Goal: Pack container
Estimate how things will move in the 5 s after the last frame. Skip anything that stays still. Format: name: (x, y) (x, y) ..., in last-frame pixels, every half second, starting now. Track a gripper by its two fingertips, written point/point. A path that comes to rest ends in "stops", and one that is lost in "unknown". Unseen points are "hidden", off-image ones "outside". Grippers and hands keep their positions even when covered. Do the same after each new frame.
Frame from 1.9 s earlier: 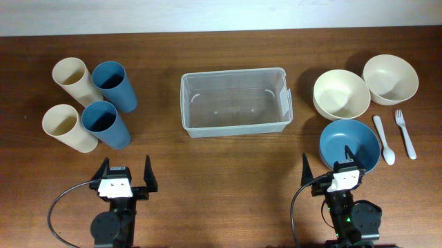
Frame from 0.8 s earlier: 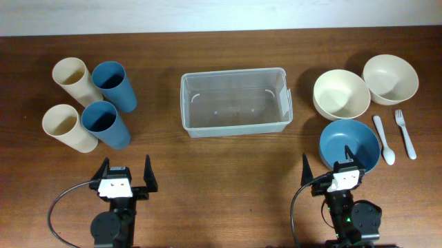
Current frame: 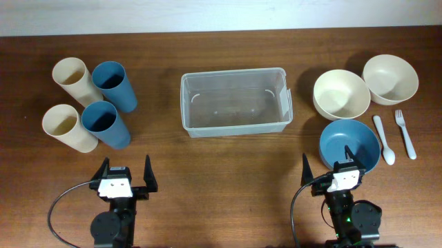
robot's right gripper: (305, 154)/(342, 148) (299, 154)/(333, 144) (315, 140)/(353, 137) (306, 130)/(341, 129) (316, 136)/(351, 139) (316, 135)/(349, 140) (305, 140)/(335, 146) (306, 141)/(337, 147) (364, 127)/(397, 149) (356, 150)/(381, 175) (350, 154)/(372, 179)

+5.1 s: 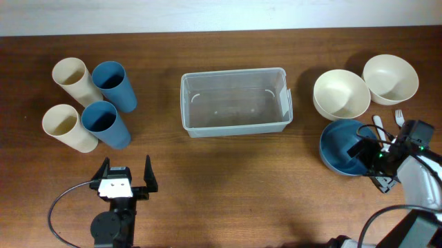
blue bowl: (349, 147) (343, 145) (339, 148) (351, 122) (323, 98) (256, 87) (249, 89) (249, 94) (244, 101) stops
robot's right gripper: (350, 153)/(372, 178) (352, 158)/(360, 168) (351, 174)/(351, 174) (384, 138)/(384, 138) (342, 97)/(342, 97) (280, 96)/(280, 96) (276, 96)/(276, 96) (273, 99)/(273, 100) (271, 98)/(275, 100) (281, 73)/(311, 85) (347, 82)/(371, 106)

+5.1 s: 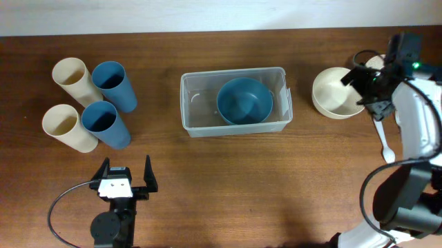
cream bowl: (340, 93) (340, 93) (340, 93) (331, 93) (331, 73) (317, 66) (288, 77) (259, 87) (246, 94) (244, 98) (244, 99)
robot's right gripper: (342, 85)/(364, 109) (333, 97)/(349, 124) (332, 101)/(345, 125) (336, 116)/(336, 118) (335, 104)/(335, 104) (331, 58)/(331, 58) (271, 91)/(271, 91) (271, 99)/(271, 99) (269, 99)/(270, 100) (266, 98)/(272, 100) (262, 88)/(278, 94)

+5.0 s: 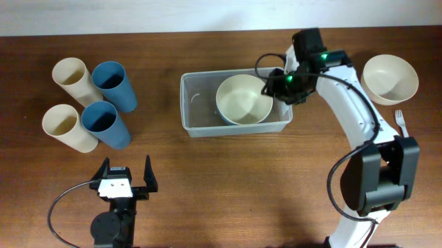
cream bowl: (389, 80) (389, 80) (389, 80) (389, 80) (389, 80) (389, 80) (381, 70) (358, 49) (309, 45) (256, 76) (249, 82)
robot's right gripper: (262, 91)/(276, 95) (363, 53)/(391, 77) (397, 82)/(416, 111) (393, 84)/(408, 112) (386, 85)/(399, 112) (383, 92)/(393, 111) (387, 100)/(387, 100) (383, 59)/(383, 59) (317, 55)/(317, 55) (279, 77)/(279, 77) (274, 83)/(274, 83)

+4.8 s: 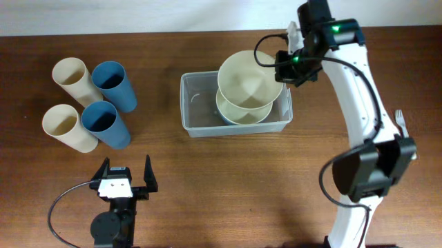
cream bowl: (250, 80) (248, 86) (246, 92) (244, 98) stops
robot's left gripper: (110, 158)/(147, 156) (110, 158)/(147, 156) (110, 158)/(147, 156) (110, 158)/(147, 156) (110, 158)/(147, 156) (110, 158)/(147, 156) (110, 158)/(147, 156) (110, 158)/(147, 156) (115, 155)/(152, 156) (118, 141)/(158, 150) (100, 122)/(142, 126)
robot's right gripper: (276, 80)/(276, 80) (272, 86)/(272, 86) (269, 88)/(273, 88) (260, 84)/(288, 88) (328, 48)/(362, 60) (353, 76)/(384, 94) (368, 111)/(403, 132) (386, 151)/(409, 181) stops

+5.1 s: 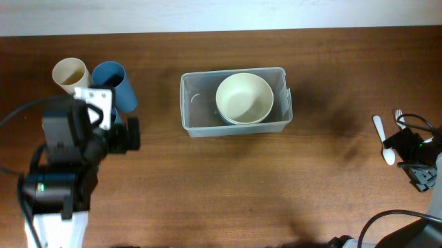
robot's left gripper: (92, 119)/(135, 120) (101, 119)/(139, 118) (94, 121)/(131, 116) (90, 124)/(127, 119) (92, 119)/(130, 114) (97, 119)/(133, 115) (103, 121)/(138, 117) (103, 122)/(138, 118) (105, 128)/(139, 124) (107, 127)/(136, 124) (119, 130)/(124, 129)

